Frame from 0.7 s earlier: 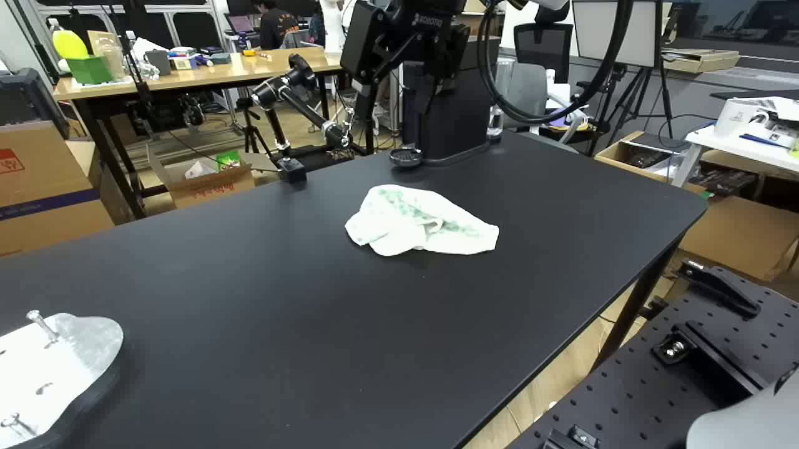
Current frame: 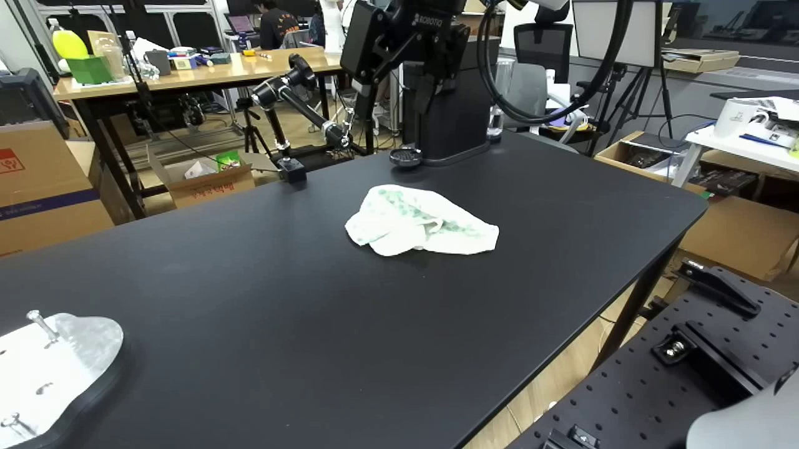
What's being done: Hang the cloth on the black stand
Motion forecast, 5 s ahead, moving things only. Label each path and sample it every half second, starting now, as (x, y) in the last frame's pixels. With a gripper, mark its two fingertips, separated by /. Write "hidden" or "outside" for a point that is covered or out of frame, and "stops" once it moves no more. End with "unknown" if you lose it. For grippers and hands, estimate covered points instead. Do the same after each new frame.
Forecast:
white cloth with green pattern: (417, 222) (417, 222) (417, 222) (417, 222) (417, 222) (417, 222) (417, 223) (416, 220) (414, 216) (399, 166) (355, 101)
black two-finger gripper: (377, 84)/(427, 99) (404, 108)/(447, 111) (431, 132)/(466, 123) (455, 158)/(484, 139) (456, 189)/(485, 168) (435, 208)/(459, 189) (429, 209)/(440, 201) (425, 200)/(430, 196) (421, 183)/(425, 180) (396, 118)/(401, 116) (350, 42)/(355, 41)

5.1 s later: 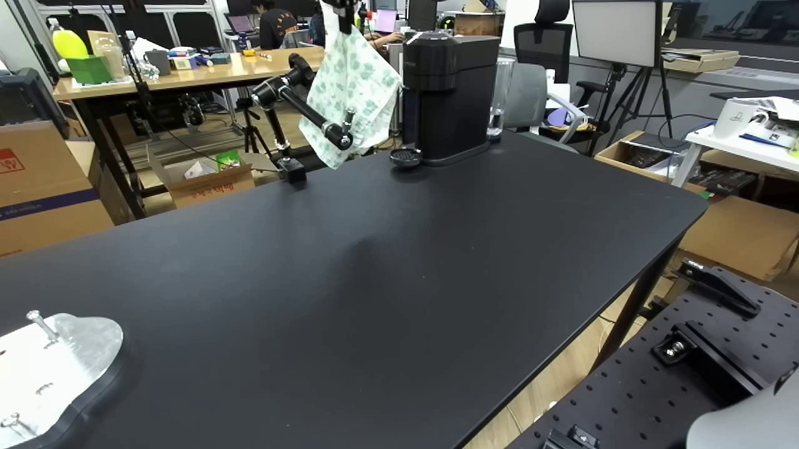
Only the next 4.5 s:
white cloth with green pattern: (348, 92) (340, 79) (350, 114) (354, 156) (348, 146) (341, 132) (343, 135) (350, 149) stops
black two-finger gripper: (343, 32)/(348, 31) (312, 20)/(319, 17) (311, 69)/(317, 67) (333, 102)/(339, 101) (317, 91)/(323, 89) (297, 76)/(304, 74) (292, 83)/(299, 82) (298, 108)/(304, 107) (291, 122)/(297, 120) (279, 127)/(299, 121)

